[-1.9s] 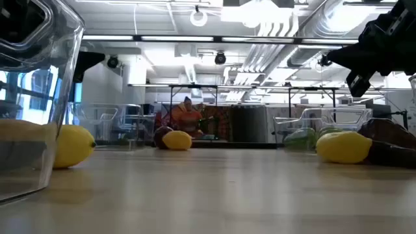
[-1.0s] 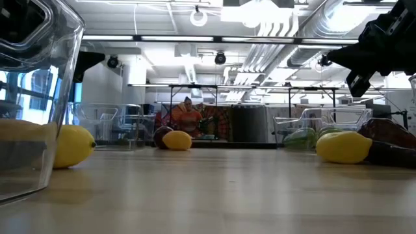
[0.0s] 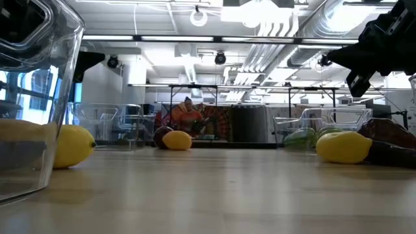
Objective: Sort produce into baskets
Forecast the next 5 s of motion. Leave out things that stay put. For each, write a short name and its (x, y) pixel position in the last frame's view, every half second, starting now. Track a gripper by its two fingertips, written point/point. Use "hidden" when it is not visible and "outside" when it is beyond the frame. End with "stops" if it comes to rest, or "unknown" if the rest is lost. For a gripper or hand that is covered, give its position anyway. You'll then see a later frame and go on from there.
yellow-orange mango: (23, 135) (23, 135) (23, 135) (23, 135) (23, 135) (23, 135) (23, 135) (23, 135) (23, 135) (31, 132) (44, 126)
robot's left gripper: (103, 57)/(83, 37) (103, 57)/(83, 37) (103, 57)/(83, 37) (95, 2)/outside outside outside outside (11, 64)/outside (19, 106)/outside (47, 113)/outside (42, 155)/outside

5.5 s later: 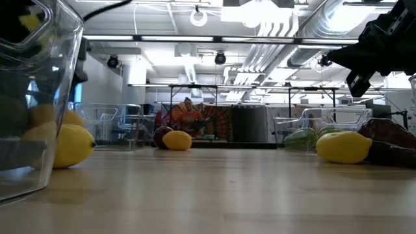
yellow-orange mango: (57, 120) (100, 57) (109, 77) (108, 133) (104, 135) (100, 137) stops
yellow lemon: (63, 146) (63, 146) (63, 146) (63, 146) (63, 146) (63, 146) (63, 146) (69, 145) (81, 132) (95, 111) (109, 90)
robot's left gripper: (62, 128)/(39, 132) (100, 66)/(102, 68) (106, 80)/(111, 84) (108, 84)/(117, 85) (122, 26)/outside (75, 70)/(25, 25) (104, 110)/(53, 95) (95, 162)/(46, 170) (115, 114)/(108, 116) (113, 70)/(117, 70) (112, 88)/(117, 90)

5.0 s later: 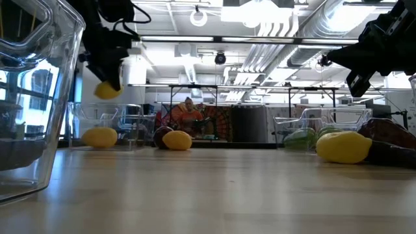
yellow lemon: (109, 90) (110, 94) (111, 111) (111, 131) (112, 140) stops
robot's left gripper: (112, 88)/(117, 90) (112, 89)/(118, 90) (112, 89)/(121, 91) (121, 90)/(129, 86) (175, 96)/(183, 92) (187, 118)/(197, 120) (183, 123)/(190, 129) (186, 119)/(195, 123) (180, 124)/(183, 132) (179, 130)/(180, 137) (179, 135)/(179, 144)

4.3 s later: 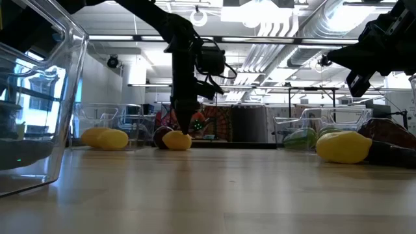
yellow-orange mango: (177, 140) (177, 140) (178, 140) (169, 131) (146, 109) (122, 88) (121, 103) (125, 128) (127, 138) stops
robot's left gripper: (181, 127)/(183, 134) (176, 134)/(176, 143) (176, 137)/(175, 145) (185, 116)/(187, 118) (144, 72)/(150, 72) (112, 84)/(120, 83) (113, 86)/(123, 87) (85, 70)/(92, 65) outside outside outside

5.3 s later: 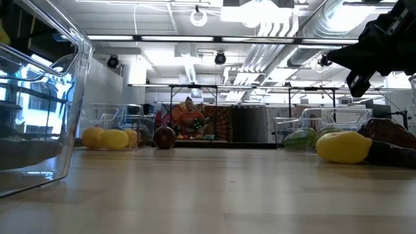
robot's left gripper: outside outside outside outside (50, 33)/(56, 14) outside outside (124, 22)/outside (189, 3)/outside outside outside
robot's right gripper: (328, 58)/(328, 58) (328, 58)/(328, 58) (328, 58)/(328, 58) (328, 58)/(328, 58) (328, 58)/(328, 58) (328, 58)/(328, 58) (328, 58)/(328, 58) (328, 58)/(328, 58) (323, 39)/(323, 39) outside (276, 19)/(280, 26)

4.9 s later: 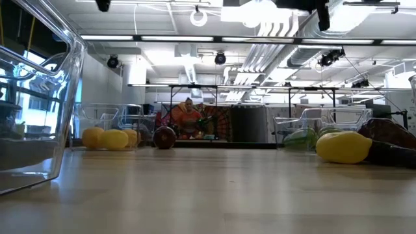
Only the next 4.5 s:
reddish-brown sweet potato: (387, 136) (387, 136) (387, 136) (390, 137) (360, 102) (250, 51) (147, 8) hidden hidden hidden
robot's left gripper: outside outside outside outside (136, 2)/outside (135, 2)/outside (136, 9)/outside (135, 4)/outside (135, 4)/outside (136, 11)/outside
robot's right gripper: (275, 6)/(276, 9) (353, 74)/(378, 78) (365, 122)/(405, 123) (372, 145)/outside (368, 120)/(394, 120) (233, 10)/(242, 38) outside/(118, 4) outside outside outside/(34, 11)

